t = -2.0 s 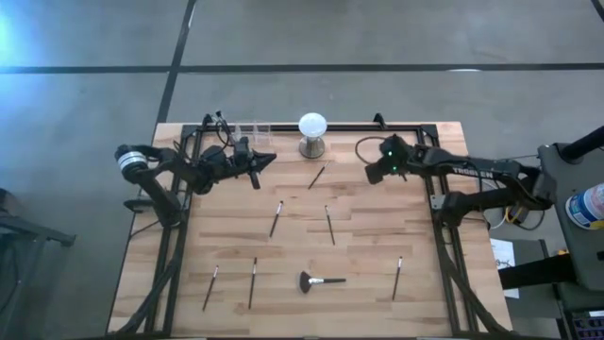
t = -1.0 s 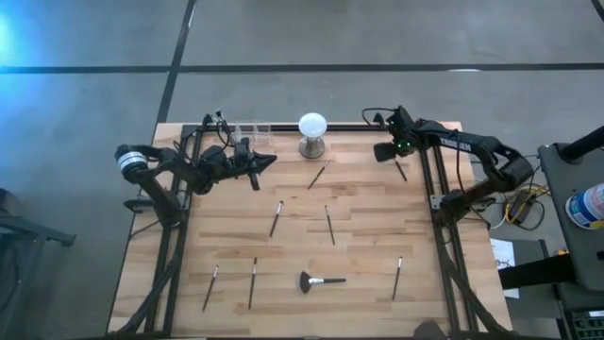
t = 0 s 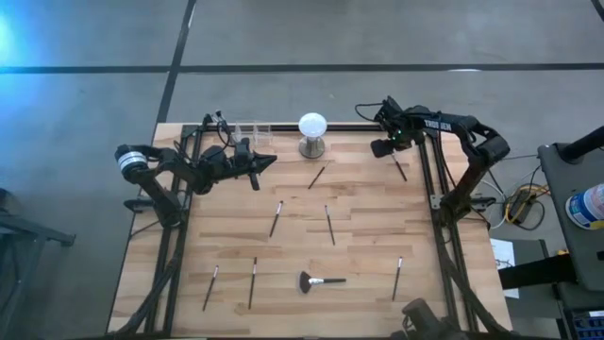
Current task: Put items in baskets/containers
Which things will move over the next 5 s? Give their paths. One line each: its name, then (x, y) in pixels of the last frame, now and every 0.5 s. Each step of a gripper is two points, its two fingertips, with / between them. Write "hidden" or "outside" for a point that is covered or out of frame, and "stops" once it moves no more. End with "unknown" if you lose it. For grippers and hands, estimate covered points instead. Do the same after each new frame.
short thin black makeup brush: (399, 168) (399, 168) (400, 167) (398, 164) (384, 159) hidden hidden (333, 175) (315, 178) (308, 181) (308, 182)
robot's left gripper: (277, 158)/(277, 158) (277, 158)/(277, 158) (277, 158)/(277, 158) (277, 158)/(277, 158) (279, 160)/(279, 160) (283, 161)/(284, 163) (285, 160)/(285, 165) (293, 166)/(293, 172) (302, 174)/(301, 181) (311, 178)/(310, 185) (314, 178)/(314, 179)
robot's right gripper: (388, 154)/(394, 152) (388, 154)/(392, 153) (388, 155)/(390, 154) (387, 150)/(387, 150) (377, 145)/(377, 145) (371, 150)/(371, 150) (354, 160)/(354, 160) (334, 167)/(334, 167) (313, 175)/(313, 175) stops

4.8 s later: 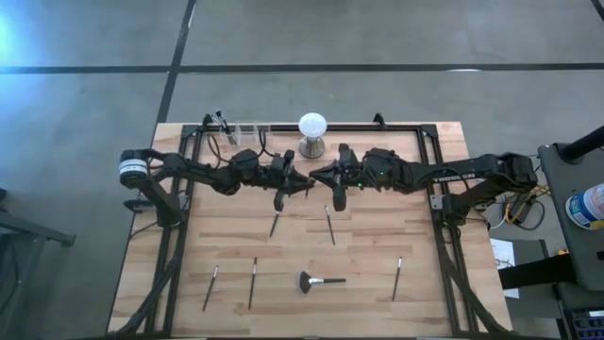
short thin black makeup brush: (308, 183) (308, 180) (308, 179) (301, 174) (294, 168) (288, 162) (283, 152) (267, 130) (261, 116) (262, 124) (263, 131)
robot's left gripper: (314, 182)/(313, 183) (313, 176)/(313, 177) (313, 177)/(313, 178) (311, 177)/(310, 178) (297, 157)/(297, 158) (294, 161)/(295, 162) (288, 146)/(288, 147) (257, 109)/(258, 110) (265, 113)/(266, 114) (265, 121)/(268, 123) (262, 118)/(266, 120)

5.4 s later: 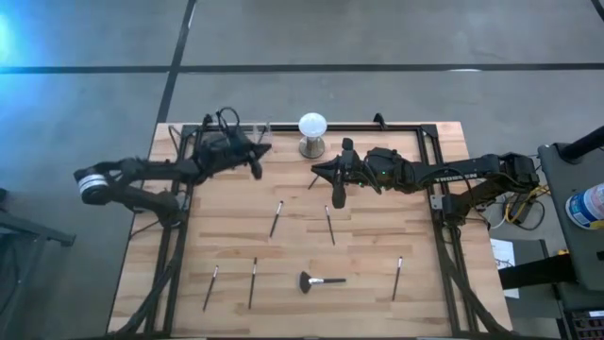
thin black and silver makeup brush: (329, 225) (329, 225) (329, 225) (329, 225) (329, 225) (330, 225) (333, 221) (328, 204) (311, 183) (304, 179) (302, 180)
robot's left gripper: (271, 145)/(271, 146) (273, 169)/(273, 169) (273, 167)/(273, 167) (273, 168)/(273, 168) (272, 170)/(272, 170) (272, 171)/(272, 171) (272, 171)/(272, 171) (273, 176)/(274, 176) (284, 178)/(284, 184) (295, 173)/(295, 180) (308, 173)/(309, 178)
robot's right gripper: (312, 169)/(312, 168) (312, 169)/(312, 167) (318, 172)/(318, 170) (332, 183)/(333, 182) (324, 207)/(330, 204) (324, 209)/(329, 207) (324, 208)/(325, 207) (320, 194)/(320, 194) (306, 169)/(306, 169) (302, 171)/(302, 171) (302, 171)/(302, 171)

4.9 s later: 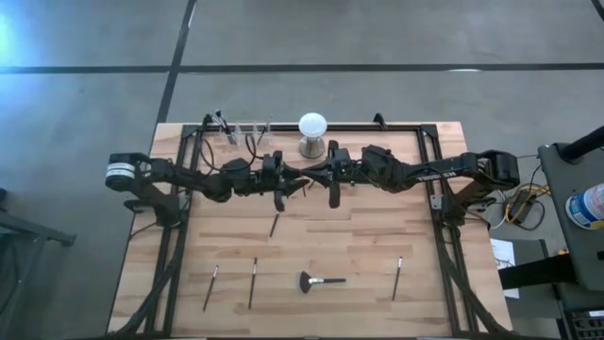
thin black and silver makeup brush: (303, 179) (292, 169) (266, 131) (261, 119) (262, 121) (264, 126) stops
robot's left gripper: (308, 172)/(309, 179) (298, 164)/(298, 165) (265, 117)/(266, 117) (263, 104)/(263, 105) (265, 111)/(267, 112) (262, 112)/(265, 114) (272, 130)/(272, 130) (273, 173)/(273, 173) (265, 212)/(265, 212) (263, 256)/(264, 256) (253, 259)/(259, 259)
robot's right gripper: (302, 171)/(302, 171) (305, 169)/(306, 167) (318, 169)/(318, 167) (320, 172)/(320, 172) (320, 173)/(320, 173) (322, 176)/(322, 176) (332, 183)/(332, 183) (342, 185)/(342, 185) stops

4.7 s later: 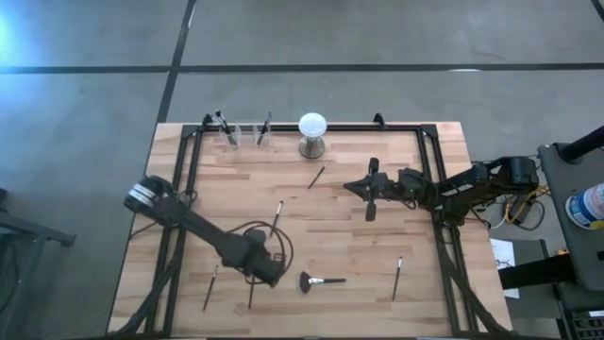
long thin black makeup brush: (253, 282) (253, 282) (252, 281) hidden hidden (273, 135) (268, 127) (263, 119) (265, 125) stops
robot's left gripper: (259, 262)/(263, 263) (252, 259)/(258, 259) (256, 261)/(256, 261) (263, 237)/(263, 237) (286, 196)/(286, 196) (287, 132)/(287, 132) (267, 97)/(267, 97) (268, 107)/(268, 107) (265, 113)/(265, 113) (268, 112)/(271, 113) (270, 116)/(273, 118)

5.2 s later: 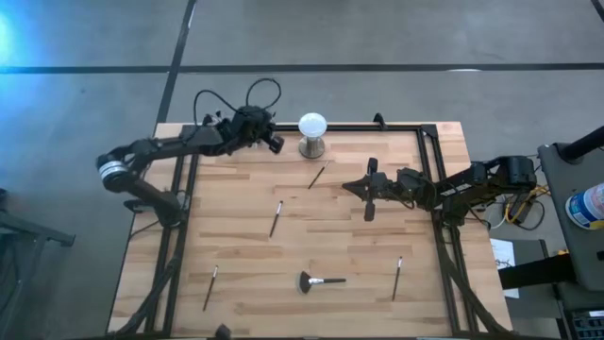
black and silver eyeshadow brush: (277, 219) (277, 219) (277, 219) (277, 219) (277, 219) (274, 218) (272, 203) (271, 178) (269, 153) (245, 123) (240, 115)
robot's left gripper: (275, 125)/(275, 125) (282, 173)/(282, 173) (280, 203)/(281, 204) (276, 202)/(282, 205) (280, 200)/(285, 203) (279, 204)/(284, 206) (278, 200)/(279, 200) (275, 174)/(275, 175) (276, 137)/(276, 137) (245, 102)/(245, 102) (248, 103)/(248, 103)

